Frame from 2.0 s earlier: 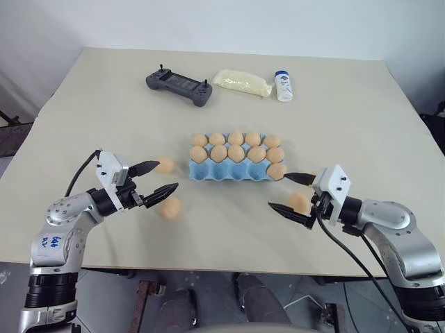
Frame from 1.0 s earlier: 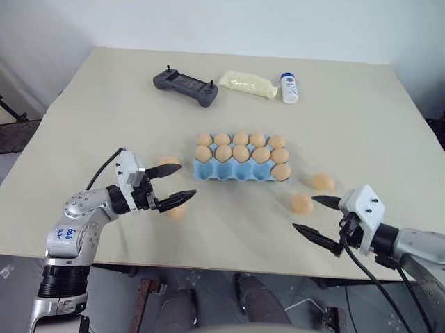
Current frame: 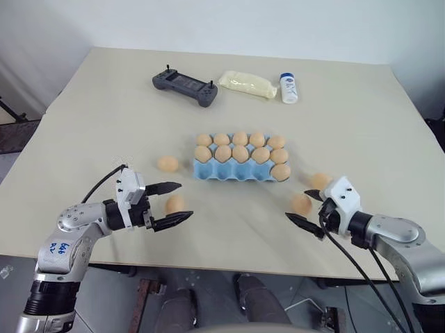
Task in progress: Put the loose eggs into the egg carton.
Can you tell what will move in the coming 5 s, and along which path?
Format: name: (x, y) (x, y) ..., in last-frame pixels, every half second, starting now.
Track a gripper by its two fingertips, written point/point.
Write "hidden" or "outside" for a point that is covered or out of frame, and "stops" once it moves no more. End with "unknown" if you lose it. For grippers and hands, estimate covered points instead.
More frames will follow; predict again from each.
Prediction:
brown egg: (301, 205) (291, 179) (267, 164) (261, 165) (261, 169) (261, 170) (262, 170) (261, 170) (261, 170) (261, 170) hidden
brown egg: (321, 182) hidden hidden hidden (323, 182) (322, 182) (323, 182) (322, 182) (316, 173) (261, 144) (238, 167)
left gripper: (182, 185)/(194, 212) (181, 185)/(194, 212) (181, 183)/(195, 209) (182, 179)/(196, 205) (185, 176)/(198, 202) (186, 174)/(199, 201) (186, 173)/(200, 200) (184, 180)/(198, 205) (179, 176)/(195, 202) (177, 176)/(194, 200) (173, 174)/(193, 198)
right gripper: (304, 191)/(285, 213) (292, 168)/(279, 181) (268, 155)/(256, 165) (284, 157)/(269, 173) (321, 165)/(299, 185) (351, 173)/(326, 193) (337, 167)/(312, 182) (323, 173)/(300, 185) (319, 164)/(301, 172) (262, 135)/(245, 147) (239, 146)/(225, 167)

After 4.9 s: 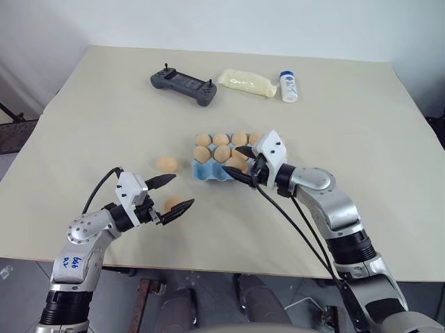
brown egg: hidden (263, 171) (265, 172) (264, 171) (264, 171) (265, 173) (270, 173) stops
brown egg: (236, 166) (243, 171) (245, 173) (244, 173) (244, 173) (245, 173) (251, 173) stops
brown egg: (174, 206) (176, 207) (178, 206) (177, 206) (177, 207) (184, 202) (220, 166) (229, 169) (231, 171) stops
brown egg: (167, 164) (169, 164) (172, 164) (170, 164) (170, 164) (172, 164) (178, 163) (178, 163) hidden (179, 162) (179, 163)
left gripper: (176, 175)/(195, 200) (163, 170)/(186, 191) (133, 182)/(161, 197) (152, 188)/(181, 201) (171, 189)/(197, 203) (185, 189)/(195, 195) (221, 153)/(232, 161) (223, 147)/(243, 161) (195, 157)/(221, 174) (158, 166)/(185, 177) (151, 158)/(177, 168)
right gripper: (235, 148)/(222, 167) (253, 137)/(236, 165) (267, 166)/(263, 199) (256, 177)/(260, 214) (254, 176)/(258, 212) (255, 173)/(257, 209) (261, 170)/(260, 205) (263, 169)/(261, 203) (265, 169)/(262, 203) (263, 168)/(261, 201) (262, 166)/(260, 199)

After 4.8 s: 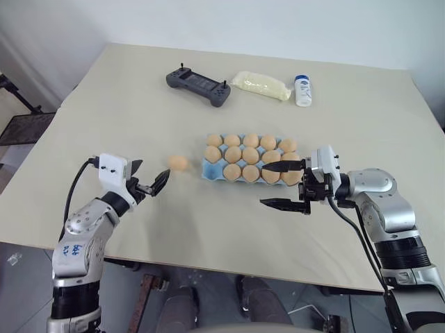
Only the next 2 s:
brown egg: (178, 163) (180, 163) (186, 162) (196, 161) (207, 160)
left gripper: (143, 160)/(170, 169) (163, 155)/(187, 165) (181, 151)/(202, 163) (198, 151)/(214, 163) (216, 151)/(226, 164)

